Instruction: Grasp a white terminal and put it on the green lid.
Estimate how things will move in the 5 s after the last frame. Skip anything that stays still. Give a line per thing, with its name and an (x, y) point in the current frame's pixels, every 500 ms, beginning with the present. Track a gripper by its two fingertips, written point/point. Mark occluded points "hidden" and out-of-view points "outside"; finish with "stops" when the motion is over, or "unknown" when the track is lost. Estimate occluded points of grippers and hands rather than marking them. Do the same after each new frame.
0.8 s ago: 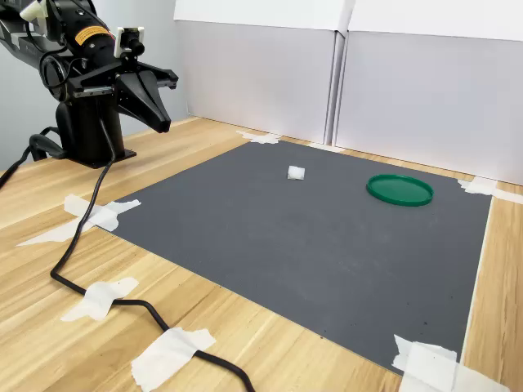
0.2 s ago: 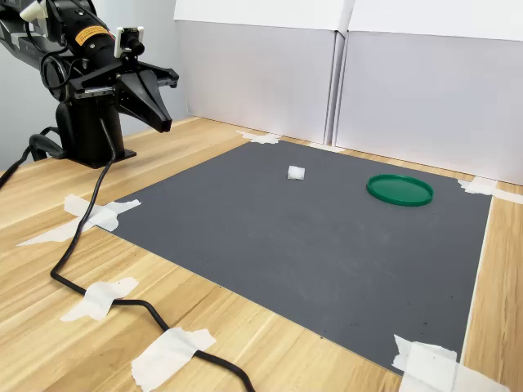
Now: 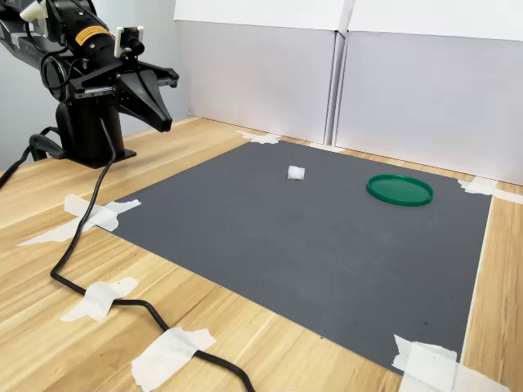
black robot gripper: (163, 128)/(168, 127) (165, 101)/(171, 100) (173, 64)/(179, 63) (186, 78)/(192, 76) (226, 93)/(230, 91) (272, 105)/(273, 104) (298, 144)/(300, 141) (305, 166)/(307, 161) (305, 171)/(308, 165) (298, 163)/(301, 157) (289, 164)/(293, 159)

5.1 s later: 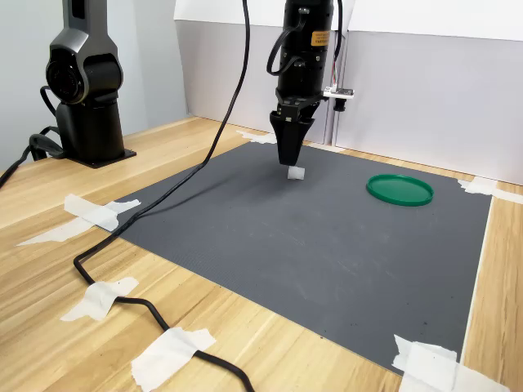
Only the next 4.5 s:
white terminal block: (296, 173) (296, 173) hidden hidden hidden hidden (419, 192) stops
black robot gripper: (287, 165)/(291, 159) (291, 177)/(295, 171) (292, 187)/(296, 180) (304, 180)/(306, 176) (360, 161)/(360, 157) (408, 170)/(405, 165) (414, 168)/(407, 158) (405, 101)/(399, 95) (347, 44)/(346, 43) (231, 66)/(234, 64)

